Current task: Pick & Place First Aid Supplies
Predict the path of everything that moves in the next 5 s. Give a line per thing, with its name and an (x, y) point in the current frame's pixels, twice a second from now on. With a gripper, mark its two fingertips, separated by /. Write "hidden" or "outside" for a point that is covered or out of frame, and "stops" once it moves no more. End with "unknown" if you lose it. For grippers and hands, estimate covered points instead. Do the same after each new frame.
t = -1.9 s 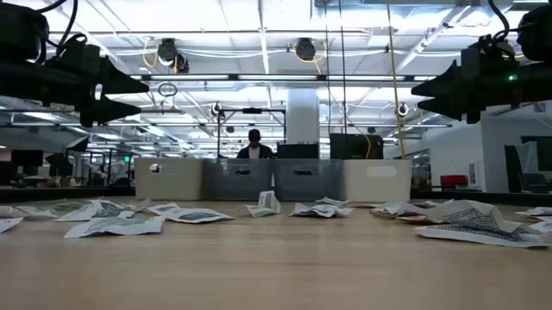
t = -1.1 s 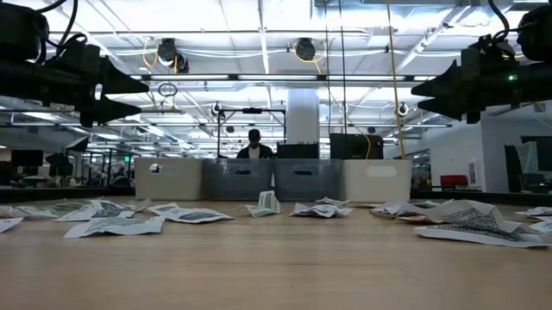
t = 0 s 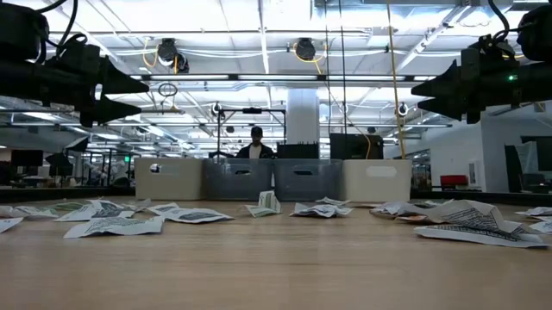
robot's left gripper: (142, 111)/(150, 89) (142, 111)/(150, 89) (142, 111)/(150, 90) (133, 77)/(143, 55) (141, 52)/(150, 23) (139, 42)/(139, 10) (133, 46)/(115, 11) (125, 56)/(96, 20) (115, 74)/(85, 42) (104, 139)/(46, 124) (104, 197)/(43, 198)

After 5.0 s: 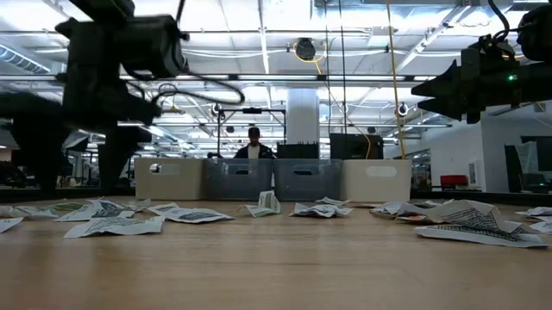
green and white first aid packet: (71, 208) (71, 208) (76, 204) (79, 169) (100, 127) (139, 126) (170, 148) (176, 168) hidden hidden hidden
robot's left gripper: (104, 197)/(43, 198) (112, 211)/(62, 218) (99, 214)/(86, 215) (89, 181)/(89, 181) (107, 114)/(107, 114) (158, 129)/(158, 129) (179, 149)/(179, 149) (180, 178)/(181, 178) (174, 176)/(189, 175) (172, 139)/(191, 134) (163, 115)/(184, 108)

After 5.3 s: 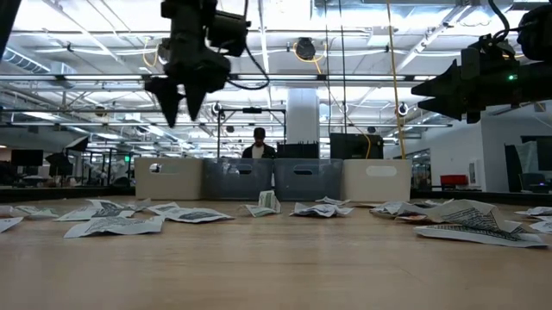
bent green and white first aid packet: (264, 204) (264, 204) (264, 204) (263, 204) (261, 205) (255, 185) (248, 152) (240, 119) (222, 128) (189, 139) hidden
robot's left gripper: (175, 129)/(195, 122) (227, 116)/(248, 105) (238, 110)/(264, 97) (237, 160)/(266, 157) (249, 212)/(271, 215) (254, 208)/(254, 208) (245, 126)/(245, 126) (236, 109)/(236, 109) (223, 131)/(224, 131) (182, 140)/(182, 140) (181, 174)/(181, 174)

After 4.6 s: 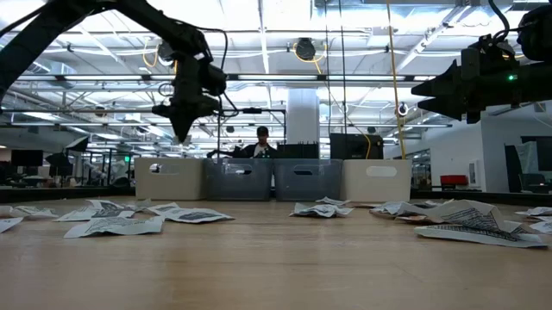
robot's left gripper: (180, 143)/(180, 143) (182, 180)/(182, 180) (179, 187)/(186, 187) (172, 180)/(192, 179) (163, 148)/(183, 145) (150, 132)/(173, 129) (98, 126)/(126, 123) (57, 114)/(87, 109) (46, 109)/outside (49, 139)/outside (49, 196)/outside

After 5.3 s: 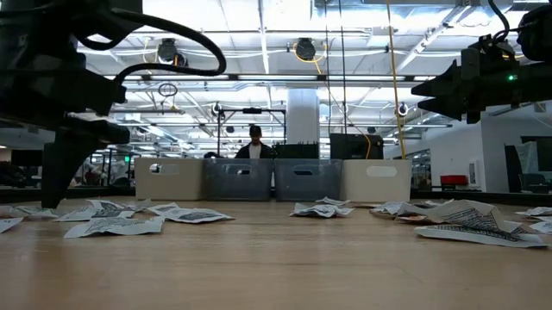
green and white first aid packet: (27, 212) (15, 205) (3, 182) (26, 131) (76, 124) (128, 132) (161, 141) (168, 156) hidden hidden hidden
robot's left gripper: (46, 216)/outside outside outside (33, 135)/(33, 134) (89, 122)/(89, 122) (141, 137)/(141, 137) (175, 137)/(175, 137) (171, 163)/(171, 163) (187, 179)/(190, 179) (183, 180)/(203, 177) (180, 150)/(197, 143)

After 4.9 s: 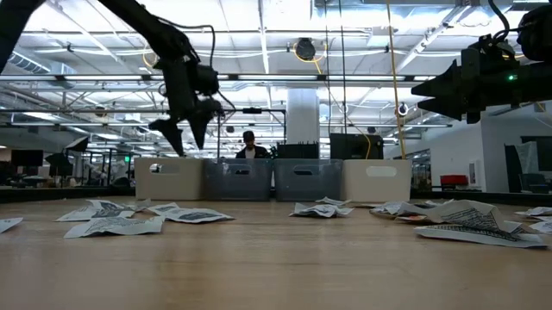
robot's left gripper: (181, 157)/(201, 150) (163, 134)/(169, 125) (184, 120)/(173, 112) (129, 77)/(66, 53) outside outside outside outside outside outside outside

